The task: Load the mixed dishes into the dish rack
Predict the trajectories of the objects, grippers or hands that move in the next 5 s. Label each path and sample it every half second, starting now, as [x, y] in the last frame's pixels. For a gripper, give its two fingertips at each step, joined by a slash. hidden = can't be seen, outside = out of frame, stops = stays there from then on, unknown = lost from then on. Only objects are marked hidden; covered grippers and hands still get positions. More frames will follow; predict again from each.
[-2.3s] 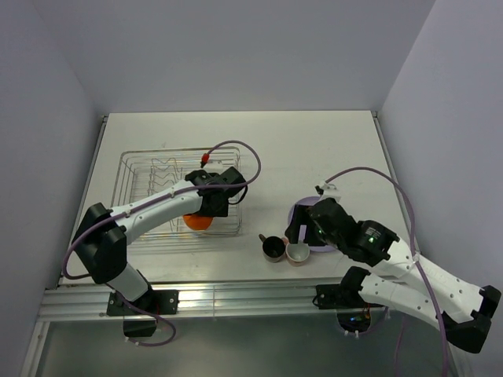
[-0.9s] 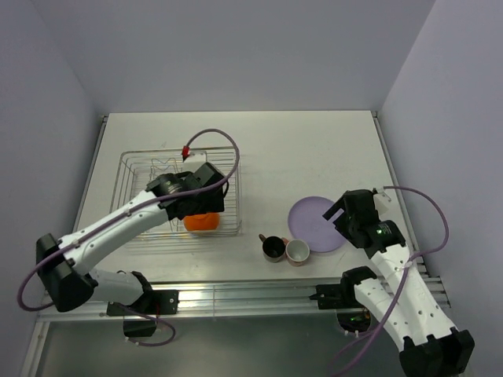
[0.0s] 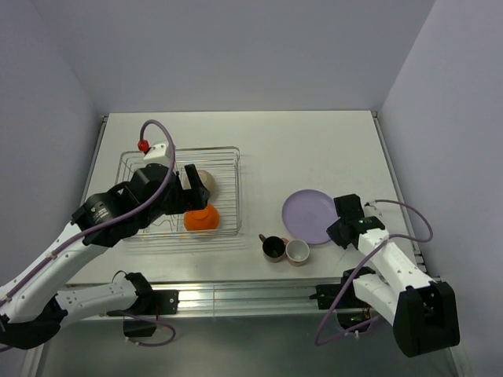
purple plate: [310, 217] [314, 196] [292, 193] [265, 197] [240, 205] [237, 218] [235, 230] [230, 235] [214, 220] [194, 187] [167, 163]
robot's left gripper: [178, 197]/[208, 193] [190, 194]/[220, 193] [193, 189]/[222, 186] [191, 176]/[219, 174] [207, 178]/[227, 180] [221, 191]/[223, 192] [223, 206]/[225, 207] [219, 215]/[221, 216] [180, 189]/[203, 192] [102, 192]/[129, 170] [99, 201]/[124, 179]
robot's right gripper: [332, 237]/[332, 237] [339, 215]/[339, 215] [333, 197]/[333, 197] [295, 187]/[295, 187] [274, 197]/[274, 197] [261, 200]/[269, 198] [252, 212]/[262, 201] [249, 213]/[249, 212] [231, 200]/[232, 198] [212, 157]/[214, 156] [180, 147]/[181, 146]

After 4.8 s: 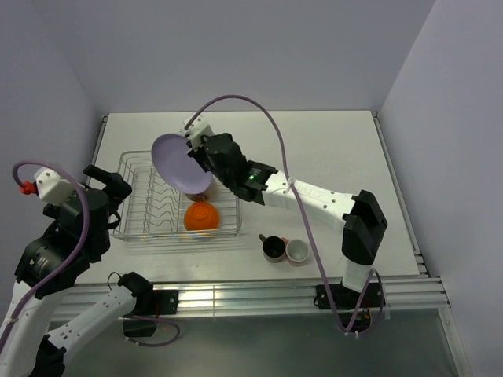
purple plate: [182, 163] [157, 157] [153, 146] [154, 148] [161, 155] [160, 162] stops
robot's left gripper: [91, 198]/[117, 174] [98, 202]/[123, 180] [104, 205]/[131, 184] [102, 203]/[128, 182] [97, 201]/[123, 180] [99, 201]/[124, 180] [117, 197]/[144, 181] [179, 204]/[200, 196] [200, 208]/[221, 202] [220, 210]/[243, 207] [231, 210]/[255, 209]
robot's right gripper: [197, 147]/[198, 145] [165, 139]/[166, 138] [163, 132]/[164, 130] [163, 140]/[164, 138] [167, 144]/[168, 142] [162, 153]/[173, 127] [198, 132]/[224, 117] [267, 198]/[293, 198] [295, 223]/[317, 231] [302, 239]/[320, 247] [307, 247]/[312, 249]

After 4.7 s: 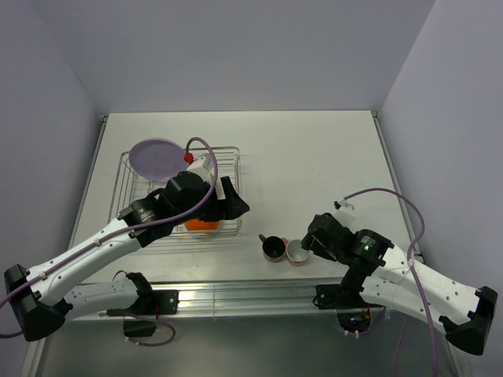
pink patterned mug: [297, 251] [297, 251] [304, 242] [301, 232] [293, 223] hidden [276, 221] [257, 210] [247, 216] [241, 226] [239, 224]
robot's left gripper: [224, 209]/[247, 207] [234, 210]/[258, 210] [239, 212]/[263, 212] [264, 215]/[288, 218] [270, 220]/[293, 224] [277, 221]/[277, 221] [268, 221]/[269, 221] [248, 209]/[249, 210] [238, 217]/[238, 217] [238, 222]/[238, 222] [240, 221]/[240, 221]
robot's right gripper: [303, 241]/[319, 248] [305, 248]/[311, 250] [316, 247]/[316, 247] [315, 226]/[315, 226] [308, 222]/[308, 222] [297, 222]/[297, 222] [296, 215]/[318, 220] [285, 227]/[304, 225] [256, 237]/[266, 225] [254, 235]/[255, 222] [243, 231]/[244, 219]

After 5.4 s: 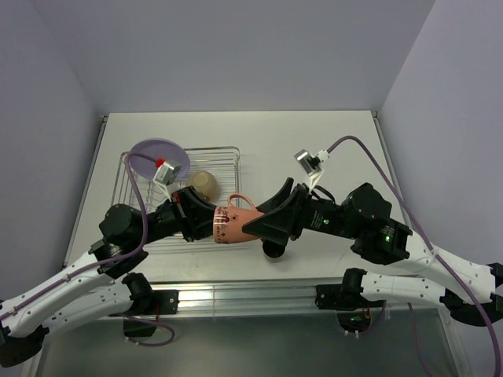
pink patterned mug: [238, 222] [230, 215] [233, 199] [223, 184] [218, 181] [221, 191] [224, 194] [223, 189] stops
robot's left gripper: [239, 217]/[239, 218] [220, 205]/[228, 211] [194, 205]/[212, 205] [153, 210]/[180, 200] [151, 211]/[177, 200] [152, 211]/[178, 201] [154, 212]/[180, 202] [159, 215]/[184, 205] [173, 216]/[198, 208] [181, 211]/[183, 211] [180, 213]/[180, 213]
robot's right gripper: [239, 226]/[240, 216] [232, 212]/[234, 207] [237, 196]/[240, 194] [218, 174]/[233, 175] [209, 177]/[228, 175] [214, 191]/[232, 187] [214, 194]/[232, 190] [210, 187]/[236, 180] [249, 198]/[277, 193] [227, 170]/[227, 170] [218, 164]/[218, 164]

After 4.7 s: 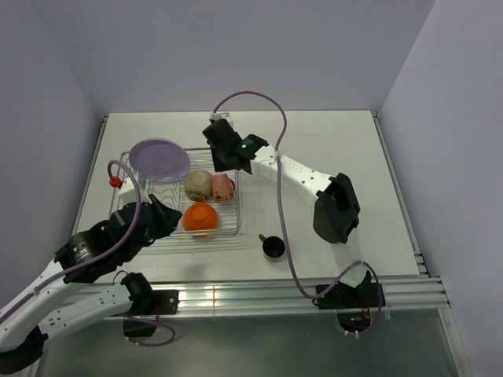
pink patterned mug: [223, 188] [223, 188] [224, 189] [225, 195] [225, 198] stops
robot's left gripper: [180, 213]/[180, 213] [181, 212]/[181, 212] [181, 213]/[181, 213] [184, 214]/[184, 214] [185, 214]/[185, 214] [186, 214]/[186, 214] [188, 215]/[188, 215] [207, 219]/[207, 219] [201, 221]/[220, 217] [209, 221]/[228, 218] [240, 230]/[254, 227]
robot's right gripper: [220, 165]/[220, 165] [217, 166]/[217, 166] [219, 175]/[219, 175] [222, 182]/[222, 182] [221, 189]/[221, 189] [226, 189]/[226, 189] [255, 199]/[271, 197] [278, 237]/[298, 237] [280, 248]/[284, 248] [283, 244]/[283, 244] [277, 239]/[278, 238]

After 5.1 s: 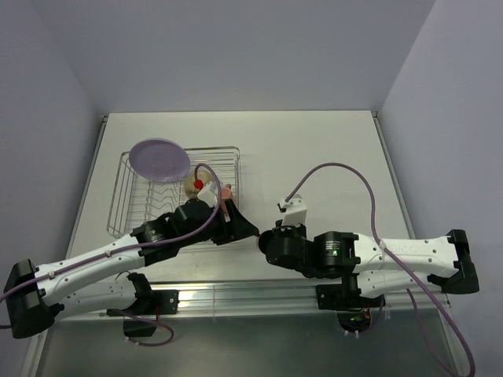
dark brown ribbed mug: [270, 242] [273, 244] [270, 247] [266, 248] [263, 247] [260, 245] [260, 244] [263, 245] [257, 240] [250, 239] [244, 243]
robot's left gripper: [243, 233]/[257, 230] [247, 241]/[256, 232] [254, 242]/[260, 232] [255, 241]/[257, 237] [249, 242]/[251, 240] [246, 241]/[248, 237] [246, 239]/[247, 237] [249, 237]/[250, 236] [246, 232]/[247, 230] [239, 229]/[240, 228] [234, 239]/[235, 240]
robot's right gripper: [278, 237]/[279, 237] [284, 237]/[285, 237] [281, 239]/[282, 239] [278, 242]/[279, 241] [271, 242]/[273, 241] [266, 240]/[267, 239] [261, 243]/[268, 239] [251, 249]/[276, 235] [251, 262]/[277, 247] [265, 252]/[291, 244] [276, 242]/[293, 237]

